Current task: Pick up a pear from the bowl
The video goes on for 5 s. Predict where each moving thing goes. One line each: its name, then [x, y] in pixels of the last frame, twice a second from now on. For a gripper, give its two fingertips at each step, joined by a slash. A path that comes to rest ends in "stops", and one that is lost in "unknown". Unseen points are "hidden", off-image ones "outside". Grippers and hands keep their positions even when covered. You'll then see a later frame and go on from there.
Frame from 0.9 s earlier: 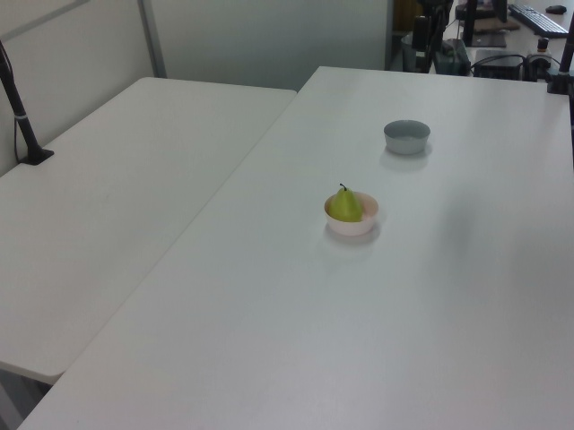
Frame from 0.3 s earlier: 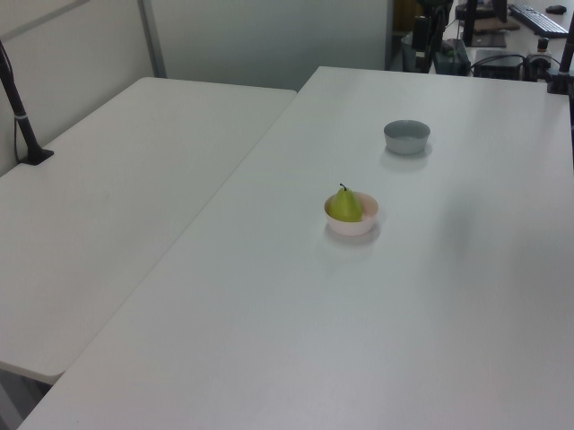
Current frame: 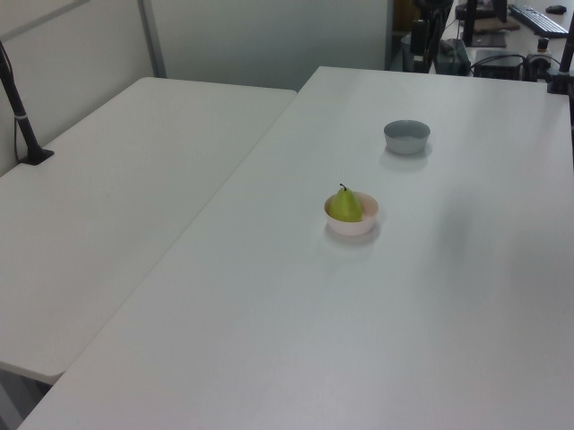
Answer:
green pear: [345, 207] [345, 207] [345, 207] [345, 207] [345, 207] [345, 207] [345, 207] [345, 207] [353, 188] [366, 152] [381, 132]
gripper: [433, 55]/[420, 72] [415, 88]/[404, 107] [388, 127]/[377, 147] [369, 164]/[360, 186] [360, 188]/[350, 212] [357, 194]/[347, 217] [353, 200]/[344, 221] [352, 200]/[344, 220] [361, 177]/[353, 196] [377, 137]/[367, 154] [394, 116]/[383, 132]

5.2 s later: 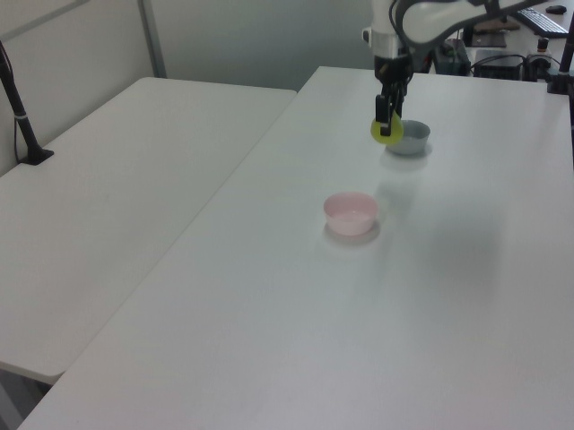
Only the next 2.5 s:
green pear: [387, 127] [379, 156] [379, 166] stops
gripper: [396, 121]/[386, 137] [387, 152]/[377, 169] [387, 156]/[377, 173] [386, 150]/[375, 169] [396, 99]/[381, 118] [418, 69]/[404, 88]

